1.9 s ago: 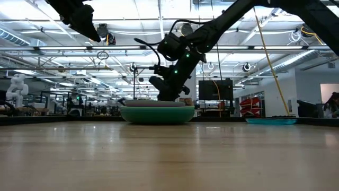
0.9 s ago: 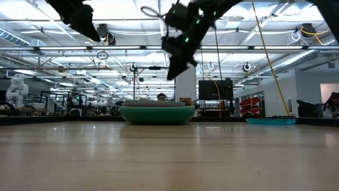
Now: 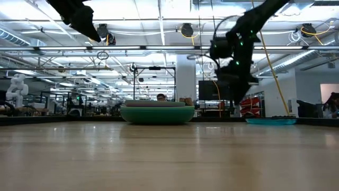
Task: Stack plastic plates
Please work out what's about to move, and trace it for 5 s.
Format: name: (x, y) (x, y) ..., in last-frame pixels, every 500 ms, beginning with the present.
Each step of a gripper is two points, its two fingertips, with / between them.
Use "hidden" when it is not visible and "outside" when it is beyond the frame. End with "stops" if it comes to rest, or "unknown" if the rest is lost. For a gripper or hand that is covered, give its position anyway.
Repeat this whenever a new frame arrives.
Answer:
translucent blue plastic plate: (271, 121) (271, 121) (271, 121) (260, 117) (250, 112) (239, 108) (198, 84) (171, 81) (153, 84) (155, 95) (155, 102)
robot's right gripper: (236, 104)/(237, 104) (247, 112)/(253, 110) (253, 122)/(258, 120) (252, 122)/(254, 122) (252, 120)/(253, 120) (228, 101)/(228, 101) (194, 74)/(194, 74) (168, 68)/(168, 68) (156, 79)/(156, 79) (159, 84)/(159, 83) (167, 81)/(168, 81)

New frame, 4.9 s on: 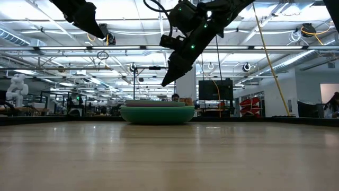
translucent orange plastic plate: hidden hidden hidden hidden hidden hidden hidden hidden (329, 111) (235, 84) (168, 83)
robot's right gripper: (163, 85)/(164, 84) (178, 71)/(180, 73) (241, 43)/(244, 53) (317, 30)/(321, 43) outside outside outside outside outside (232, 69)/(232, 69) (168, 74)/(168, 74)

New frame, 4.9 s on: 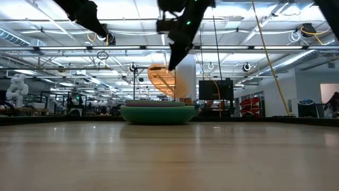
translucent orange plastic plate: (168, 81) (165, 98) (165, 101) (164, 101) hidden hidden hidden hidden hidden hidden hidden
robot's left gripper: (103, 34)/(106, 35) (100, 38)/(103, 39) (89, 45)/(91, 47) (79, 36)/(81, 33) (80, 34)/(82, 32) (88, 34)/(88, 30) (82, 41)/(80, 35) (81, 50)/(77, 43) stops
robot's right gripper: (172, 70)/(172, 70) (165, 95)/(165, 94) (163, 94)/(163, 93) (157, 98)/(159, 97) (146, 99)/(148, 98) (159, 72)/(159, 72) (215, 51)/(215, 51) (253, 47)/(252, 47) (270, 49)/(269, 49) (270, 52)/(270, 53) (270, 53)/(270, 53)

